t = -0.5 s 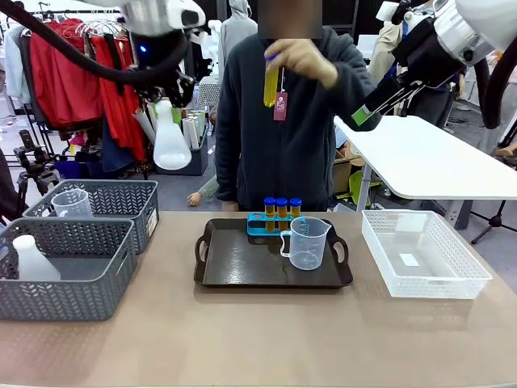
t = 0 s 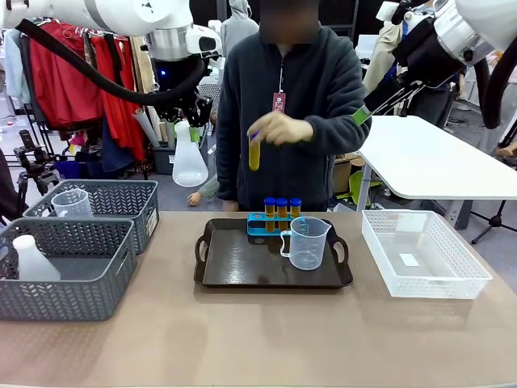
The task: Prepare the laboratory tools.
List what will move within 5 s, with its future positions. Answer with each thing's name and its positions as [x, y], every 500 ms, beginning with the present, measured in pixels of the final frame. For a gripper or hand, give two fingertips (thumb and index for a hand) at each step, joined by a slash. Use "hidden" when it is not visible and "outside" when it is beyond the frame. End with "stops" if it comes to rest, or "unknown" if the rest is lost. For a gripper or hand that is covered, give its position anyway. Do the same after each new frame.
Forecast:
translucent white conical flask: [189, 157] [186, 153] [183, 149] [186, 151] [210, 171] [224, 188] [231, 194] [233, 199] [238, 213] [242, 227] [245, 238]
blue-capped test tube of yellow liquid: [254, 151] [256, 183] [258, 215] stops
hand on the left: [237, 217]/[231, 225] [238, 215]/[232, 223] [239, 213]/[233, 221] [247, 212]/[242, 220] [249, 214]/[243, 222] [247, 208]/[243, 215] outside outside outside outside outside
hand on the right: [255, 140]/[248, 134] [261, 165]/[253, 161] [267, 190]/[258, 188] [343, 213]/[347, 222] [339, 219]/[344, 227] [335, 212]/[339, 220] outside outside outside outside outside
robot's left gripper: [194, 139]/[180, 135] [187, 130]/[172, 127] [188, 131]/[173, 128] [191, 134]/[177, 131] [218, 155]/[205, 151] [230, 172]/[219, 168] [237, 179]/[226, 175] [241, 185]/[230, 180] [255, 203]/[245, 197] [255, 222]/[245, 216] [253, 226]/[243, 220]

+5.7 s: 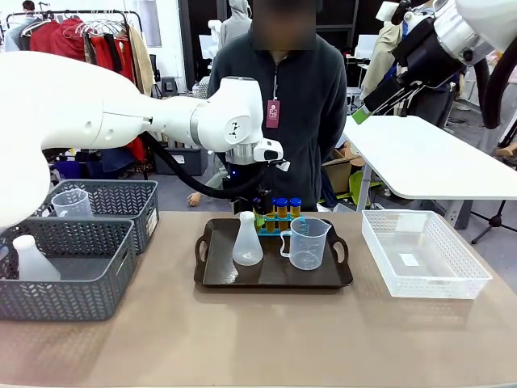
robot's left gripper: [260, 224]/[239, 214] [261, 222]/[238, 210] [262, 223]/[239, 211] [260, 220]/[237, 207] [257, 193]/[238, 182] [247, 151]/[237, 146] [229, 117]/[223, 111] [219, 109]/[215, 100] [213, 111]/[211, 101] stops

